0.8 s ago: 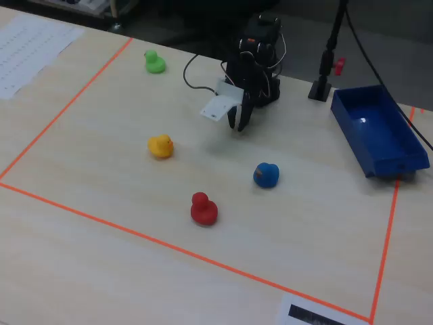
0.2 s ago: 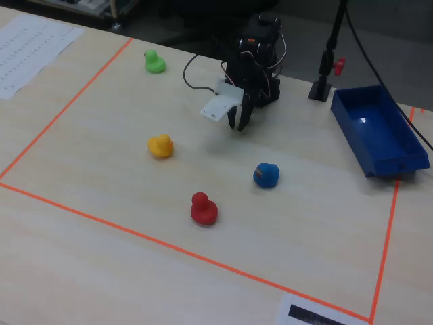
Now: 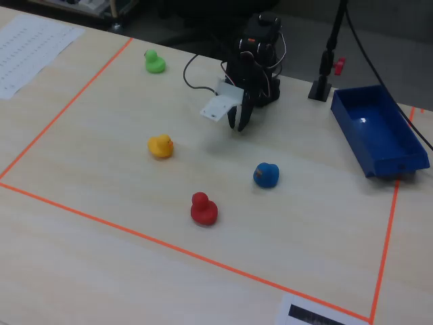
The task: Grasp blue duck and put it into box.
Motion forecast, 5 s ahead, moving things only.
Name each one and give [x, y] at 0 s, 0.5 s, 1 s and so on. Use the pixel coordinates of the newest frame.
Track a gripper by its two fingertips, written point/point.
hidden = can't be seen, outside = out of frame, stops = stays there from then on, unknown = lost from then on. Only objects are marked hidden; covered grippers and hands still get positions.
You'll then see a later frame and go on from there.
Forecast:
blue rubber duck: [267, 175] [267, 175] [267, 175] [267, 175] [267, 175] [267, 175] [267, 175] [267, 175] [269, 155] hidden hidden
gripper: [234, 129]/[237, 130] [234, 129]/[237, 130] [234, 129]/[237, 130] [234, 129]/[238, 131] [230, 122]/[241, 128] [264, 141]/[289, 152] [255, 162]/[278, 176] [252, 172]/[273, 185] [256, 167]/[261, 170] [305, 129]/[309, 131] [355, 139]/[359, 140]

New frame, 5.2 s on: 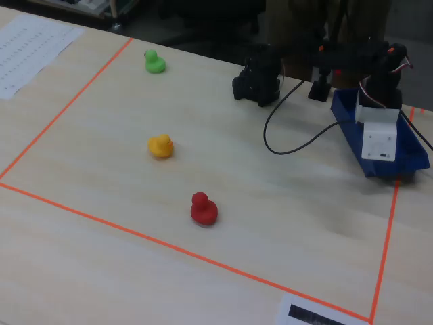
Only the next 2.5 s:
gripper: [367, 142]/[372, 142] [374, 136]/[378, 137] [368, 135]/[397, 135] [336, 137]/[337, 137] [246, 142]/[246, 142] [237, 130]/[237, 130]

